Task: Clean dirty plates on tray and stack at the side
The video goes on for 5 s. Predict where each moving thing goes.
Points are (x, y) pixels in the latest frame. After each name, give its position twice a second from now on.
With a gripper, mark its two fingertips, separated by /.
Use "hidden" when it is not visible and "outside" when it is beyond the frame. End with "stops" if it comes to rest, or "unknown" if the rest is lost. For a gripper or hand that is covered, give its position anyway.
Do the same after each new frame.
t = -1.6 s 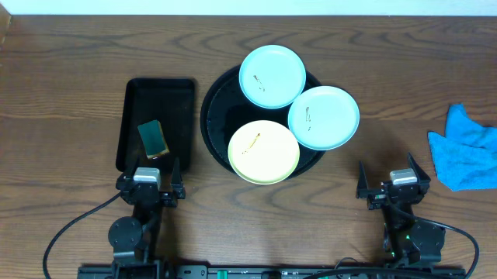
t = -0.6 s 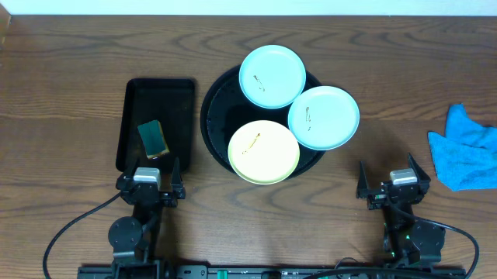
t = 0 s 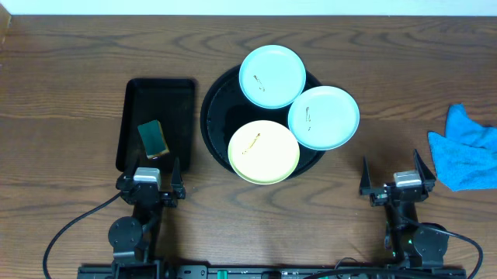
robot's left gripper: (142, 158)/(177, 160) (142, 158)/(177, 160) (143, 158)/(178, 160) (143, 158)/(178, 160) (143, 158)/(178, 160) (141, 151)/(178, 155) (127, 125)/(165, 124) (145, 125)/(179, 118) (139, 132)/(173, 123) stops
robot's right gripper: (365, 157)/(412, 151) (357, 159)/(403, 149) (360, 135)/(406, 121) (341, 121)/(379, 108) (297, 157)/(327, 145) (284, 140)/(311, 134) (285, 153)/(307, 151) (287, 159)/(304, 159) (287, 157)/(297, 157) (288, 154)/(296, 154) (293, 157)/(294, 157)

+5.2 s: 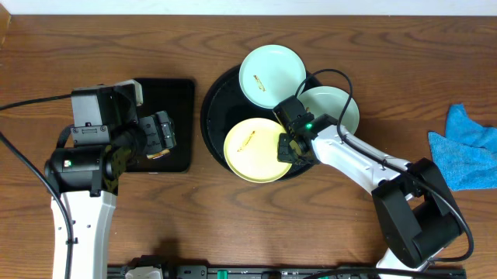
robot's left gripper: (137, 132)/(172, 124) (137, 133)/(171, 124) (141, 148)/(173, 137) (144, 148)/(174, 139) (146, 150)/(173, 141) (150, 154)/(174, 146) (148, 151)/(173, 141) (158, 151)/(165, 148) (148, 146)/(174, 138) (147, 132)/(173, 123) (156, 130)/(164, 127)
robot's right gripper: (292, 155)/(292, 155) (290, 130)/(290, 130) stops

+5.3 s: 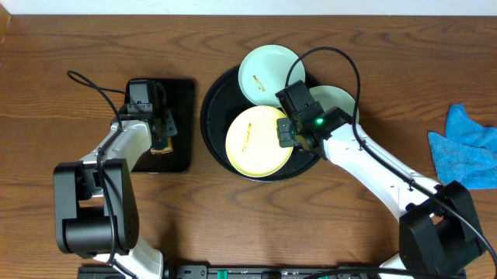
yellow plate: (260, 141) (261, 142) (261, 142) (260, 142) (260, 141) (259, 134) (258, 126) (258, 123) (258, 121) (258, 124) (258, 132)
green and yellow sponge: (160, 136) (161, 136) (153, 114) (147, 97) (146, 94) (146, 84) (145, 72) (144, 76) (143, 79) (149, 83) (159, 89)
robot's left gripper: (152, 131)/(169, 125) (155, 140)/(169, 135) (151, 118)/(153, 118) (144, 99)/(146, 99) (144, 99)/(146, 98) (143, 95)/(145, 94) (146, 76)/(148, 75) (141, 73)/(143, 73) (143, 84)/(145, 83) (140, 87)/(142, 86) (156, 93)/(158, 92)
robot's right gripper: (292, 130)/(292, 130) (292, 131)/(292, 131) (292, 130)/(292, 130) (292, 130)/(292, 130) (291, 128)/(291, 128) (288, 125)/(288, 125) (291, 120)/(291, 120) (291, 116)/(291, 116) (292, 116)/(292, 116) (292, 116)/(292, 116) (292, 122)/(292, 122)

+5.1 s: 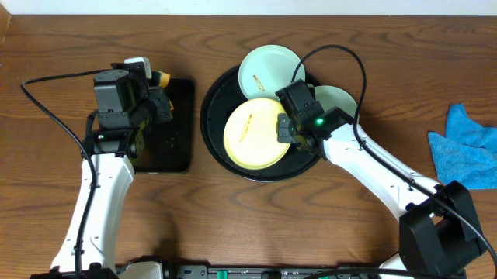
green and yellow sponge: (161, 91) (156, 89) (154, 90) (176, 93) (201, 105) (226, 119) (251, 132) (253, 131) (255, 130) (257, 128) (259, 124)
robot's left gripper: (160, 92)/(162, 92) (155, 92)/(157, 92) (153, 93)/(155, 92) (170, 94)/(172, 94) (222, 105)/(223, 105) (243, 124)/(244, 125) (250, 133)/(251, 133) (252, 134)/(253, 134) (252, 134)/(254, 135) (254, 129)/(256, 130) (257, 124)/(259, 125)

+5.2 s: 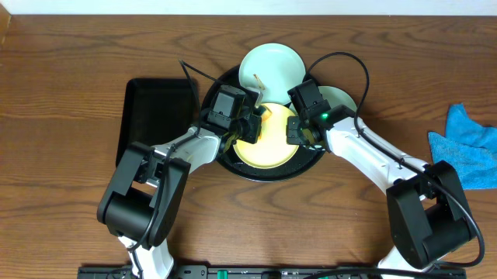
green and yellow sponge: (260, 123) (262, 120) (265, 115) (268, 111) (273, 92) (270, 98) (266, 109) (265, 115) (264, 123) (266, 119) (270, 119)
robot's left gripper: (258, 122)/(259, 123) (260, 118)/(261, 119) (264, 112)/(265, 113) (268, 109)/(269, 109) (273, 88)/(275, 89) (268, 102)/(269, 103) (262, 107)/(263, 107) (266, 119)/(267, 118) (265, 122)/(266, 121) (265, 118)/(267, 116) (269, 120)/(270, 119)

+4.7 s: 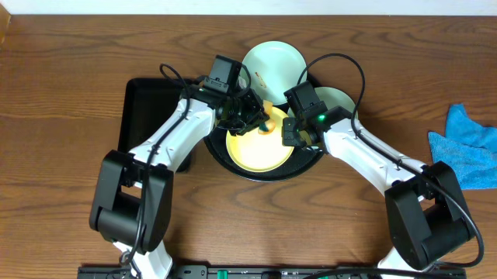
green and yellow sponge: (266, 118) (273, 120) (273, 122) (272, 119) (274, 126) (271, 130) (265, 133) (256, 136) (258, 131) (261, 126) (263, 122)
robot's left gripper: (267, 120)/(268, 119) (274, 123)/(275, 122) (272, 124)/(274, 123) (272, 120)/(273, 119) (274, 128)/(276, 127) (270, 135)/(272, 134) (264, 138)/(265, 137) (255, 141)/(257, 140) (238, 129)/(239, 128) (254, 121)/(255, 120) (264, 127)/(265, 126)

